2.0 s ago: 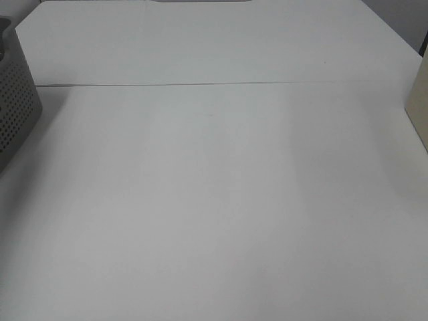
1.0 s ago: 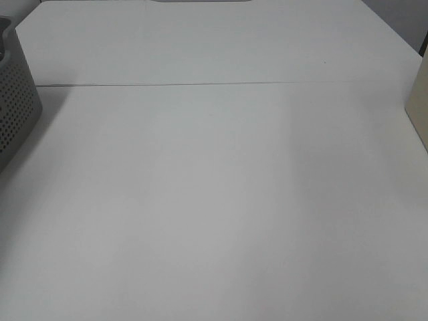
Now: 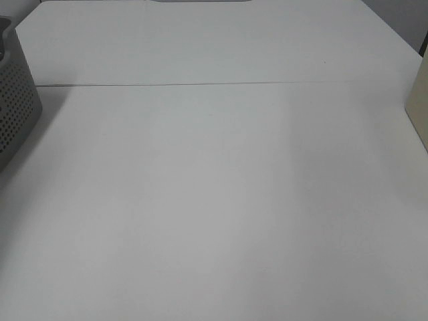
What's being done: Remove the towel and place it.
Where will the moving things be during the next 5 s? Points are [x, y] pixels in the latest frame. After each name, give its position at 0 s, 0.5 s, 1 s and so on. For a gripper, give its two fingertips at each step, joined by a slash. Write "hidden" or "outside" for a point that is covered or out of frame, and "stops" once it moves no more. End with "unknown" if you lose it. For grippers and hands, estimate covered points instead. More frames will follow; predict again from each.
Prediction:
dark grey towel: hidden hidden hidden hidden [35, 54] [46, 58] [80, 70] [79, 70] [82, 70] [90, 67] [94, 68]
right gripper: outside outside outside outside outside outside [335, 98]/[314, 138] [237, 70]/[225, 100] [172, 74]/[166, 108] [167, 89]/[155, 137] [169, 96]/[162, 130]

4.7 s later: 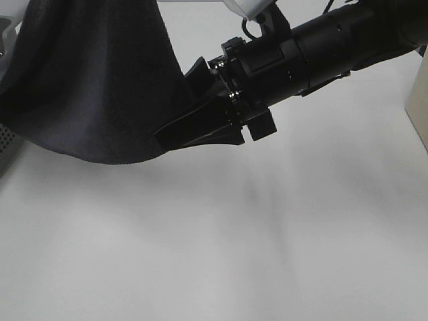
dark grey towel: [92, 68] [95, 68] [99, 67] [117, 61] [163, 59] [251, 61] [201, 49] [199, 43] [187, 40] [210, 30] [200, 31]
right gripper: [169, 94]/[158, 140] [169, 98]/[165, 124] [169, 102]/[171, 108] outside outside outside outside outside outside outside outside

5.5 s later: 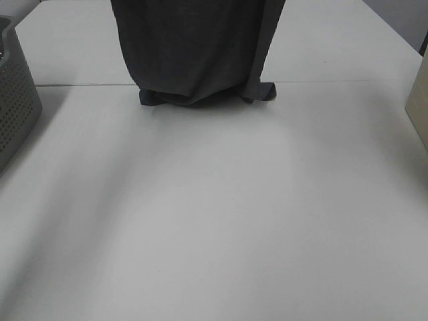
dark grey towel: [197, 33] [194, 43] [194, 77] [202, 151] [207, 211] [211, 220] [214, 225] [216, 226] [218, 226] [221, 226] [223, 226]
left gripper: outside outside [20, 48]/[25, 43] [11, 178]/[16, 173] [12, 294]/[18, 290] outside outside outside outside outside outside
right gripper: outside outside outside [352, 137]/[358, 143] [358, 267]/[365, 272] [368, 317]/[376, 320] outside outside outside outside outside

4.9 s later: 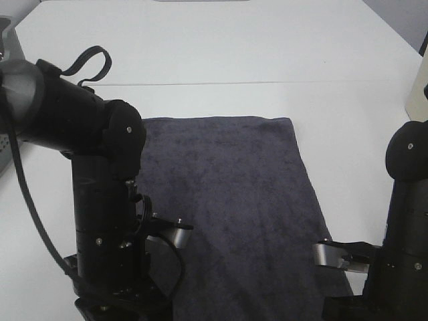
left gripper: outside outside [126, 304]/[181, 320] [119, 231]/[170, 250] [88, 128]/[134, 124] [92, 119]/[131, 107] [105, 140]/[140, 128] [117, 138]/[150, 126] [129, 135]/[159, 124] [141, 126]/[158, 119] [153, 117]/[157, 115]
right gripper: outside outside [328, 320]/[381, 320] [315, 229]/[361, 231] [340, 118]/[380, 138] [312, 93]/[342, 108] [294, 99]/[319, 110] [285, 107]/[310, 119] [277, 115]/[301, 125] [275, 117]/[288, 124] [272, 120]/[276, 122]

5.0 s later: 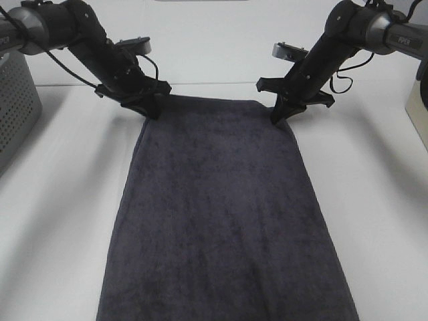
dark grey towel: [223, 218] [222, 205] [223, 201] [225, 206] [225, 209] stops
left gripper: [153, 117]/[157, 115] [157, 81]/[161, 78] [159, 72]/[163, 68] [163, 80]/[168, 76] [168, 84]/[172, 80] [170, 86]/[174, 83] [169, 75]/[172, 69] [165, 72]/[167, 64] [165, 70]/[169, 60] [163, 64]/[168, 54] [158, 81]/[163, 74]
right gripper: [272, 120]/[276, 122] [272, 86]/[276, 88] [273, 73]/[277, 76] [272, 77]/[276, 81] [272, 82]/[276, 86] [270, 84]/[274, 88] [263, 78]/[269, 85] [261, 76]/[269, 84] [258, 76]/[267, 85] [256, 81]/[268, 87] [252, 92]/[278, 94]

